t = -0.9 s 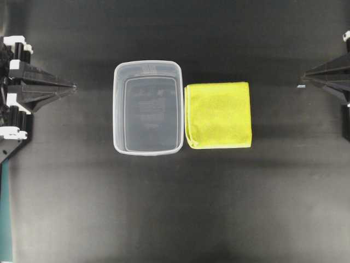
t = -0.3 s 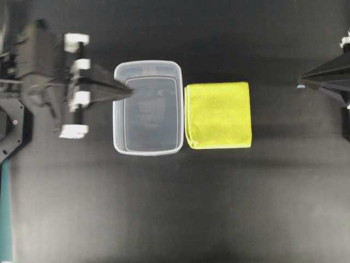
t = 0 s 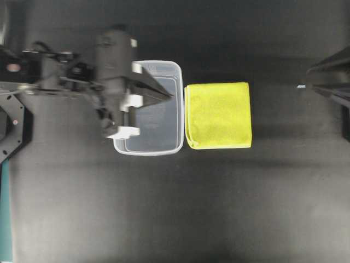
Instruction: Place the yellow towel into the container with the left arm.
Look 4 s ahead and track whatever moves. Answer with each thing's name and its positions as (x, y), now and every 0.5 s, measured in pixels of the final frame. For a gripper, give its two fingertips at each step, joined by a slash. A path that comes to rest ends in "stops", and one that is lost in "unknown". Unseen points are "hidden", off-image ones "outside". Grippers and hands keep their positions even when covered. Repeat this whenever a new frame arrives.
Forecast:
yellow towel: (218, 115) (218, 115) (218, 115) (220, 115) (223, 115) (193, 103) (151, 100) (151, 104) (151, 106)
robot's left gripper: (170, 93)/(170, 97) (212, 83)/(213, 122) (224, 83)/(225, 118) (222, 92)/(222, 124) (228, 111)/(228, 116) (204, 94)/(204, 101) (142, 91)/(142, 97) (150, 96)/(150, 102) (150, 91)/(150, 111)
robot's right gripper: (319, 88)/(316, 62) (345, 92)/(338, 45) outside/(344, 46) outside/(347, 44) outside/(349, 44) outside stops

